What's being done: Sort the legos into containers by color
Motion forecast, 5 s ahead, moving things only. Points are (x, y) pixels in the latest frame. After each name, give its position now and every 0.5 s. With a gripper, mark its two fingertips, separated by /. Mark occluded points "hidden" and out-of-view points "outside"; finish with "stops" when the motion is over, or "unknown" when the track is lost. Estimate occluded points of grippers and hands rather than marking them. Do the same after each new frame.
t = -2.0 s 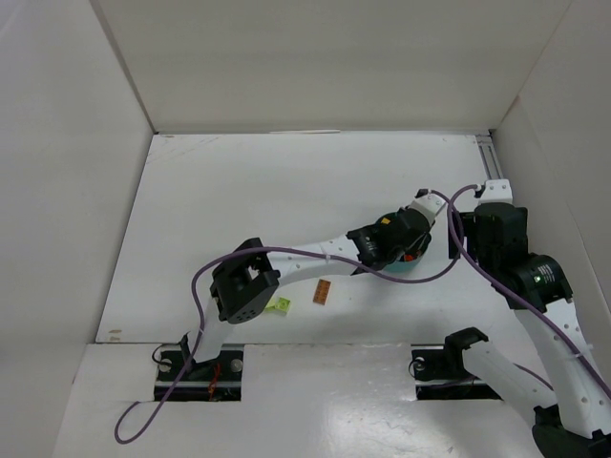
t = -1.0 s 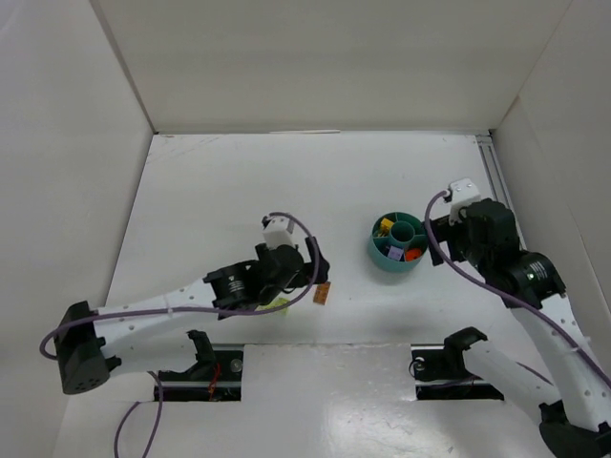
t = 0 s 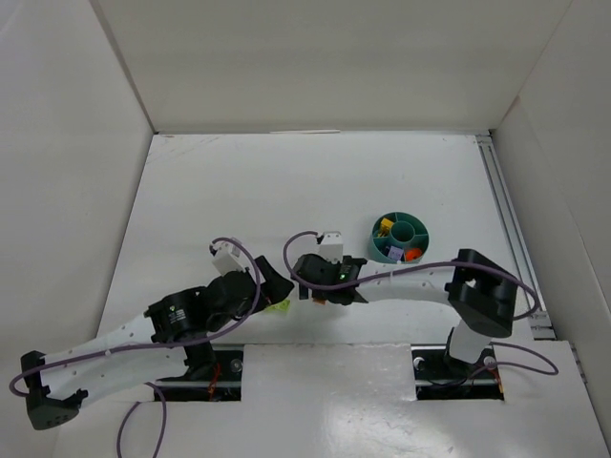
brown flat lego plate: (322, 292) (319, 292) hidden hidden hidden hidden hidden (400, 238) stops
pale green lego brick: (268, 304) (268, 304) (268, 304) (268, 304) (268, 304) hidden hidden hidden hidden (272, 302) (281, 288)
robot's left gripper: (263, 294)/(292, 283) (257, 294)/(284, 285) (256, 294)/(283, 284) (263, 294)/(292, 283) (261, 301)/(290, 287) (261, 313)/(290, 296) (262, 322)/(289, 303) (263, 321)/(283, 304) (255, 309)/(270, 290) (265, 304)/(276, 293) (269, 301)/(278, 293)
robot's right gripper: (307, 287)/(335, 285) (314, 285)/(324, 285) (325, 254)/(336, 252) (395, 207)/(407, 207) (396, 212)/(407, 210) (397, 220)/(410, 219) (398, 218)/(423, 217) (404, 228)/(429, 226) (406, 238)/(431, 236) (412, 239)/(438, 238) (411, 242)/(437, 238)

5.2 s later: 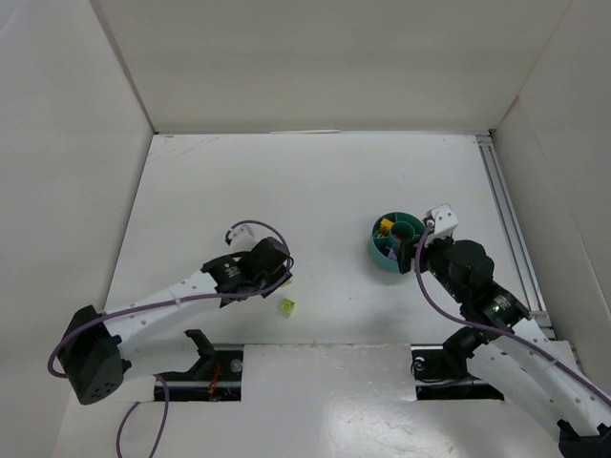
pale green lego brick: (285, 281) (321, 259) (338, 262) (341, 262) (350, 248) (358, 235) hidden (416, 216) (414, 221) (412, 225) (412, 226)
robot's left gripper: (278, 281)/(287, 274) (316, 248)/(323, 248) (333, 259)/(339, 263) (335, 257)/(343, 262) (326, 248)/(347, 258) (285, 241)/(317, 236) (269, 281)/(303, 276) (266, 290)/(300, 286) (269, 295)/(303, 292) (270, 296)/(304, 293) (269, 304)/(302, 300)
robot's right gripper: (392, 244)/(418, 232) (337, 285)/(343, 252) (333, 271)/(338, 243) (332, 270)/(334, 255) (331, 263)/(333, 249) (386, 225)/(395, 217) (423, 216)/(433, 211) (416, 224)/(425, 220) (415, 225)/(425, 220) (412, 227)/(429, 219) (422, 216)/(450, 204)

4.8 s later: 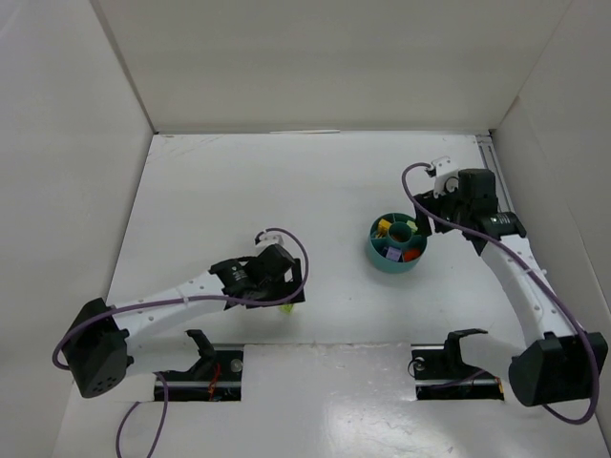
lime green square lego brick: (286, 306) (286, 306) hidden hidden (340, 289) (396, 283) hidden (451, 268) (451, 268) (450, 254) (441, 231)
robot's left gripper: (269, 301)/(303, 297) (270, 308)/(295, 306) (284, 307)/(295, 307) (313, 295)/(322, 299) (335, 290)/(340, 299) (338, 292)/(340, 296) (315, 277)/(339, 300) (301, 280)/(332, 293) (283, 251)/(316, 258) (280, 245)/(312, 250) (282, 242)/(313, 246)
robot's right gripper: (416, 222)/(441, 211) (428, 219)/(457, 207) (431, 226)/(460, 215) (405, 247)/(425, 225) (358, 297)/(356, 260) (343, 292)/(343, 261) (399, 264)/(428, 255) (449, 254)/(484, 259) (445, 259)/(469, 261) (446, 267)/(453, 267) (434, 215)/(442, 214)

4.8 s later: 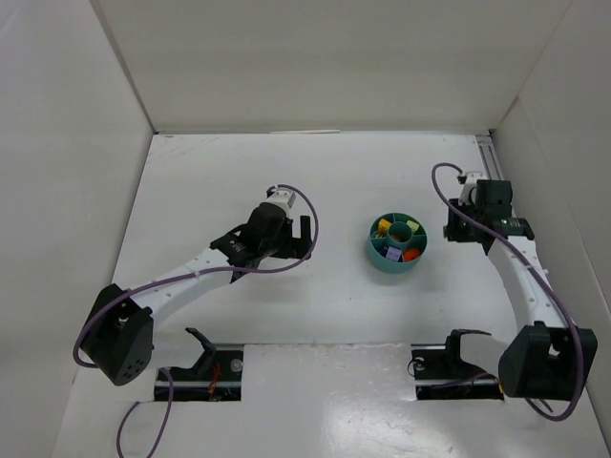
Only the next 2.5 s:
lime green square lego brick: (449, 235) (426, 226) (409, 219) (414, 224) stops
robot's left gripper: (280, 241)/(312, 246) (284, 242)/(315, 246) (284, 242)/(315, 246) (284, 242)/(315, 246) (284, 239)/(316, 243) (256, 225)/(290, 216)
robot's right gripper: (446, 233)/(454, 232) (410, 220)/(417, 218) (407, 219)/(414, 217) (405, 221)/(420, 218) (406, 207)/(428, 201) (454, 207)/(494, 205)

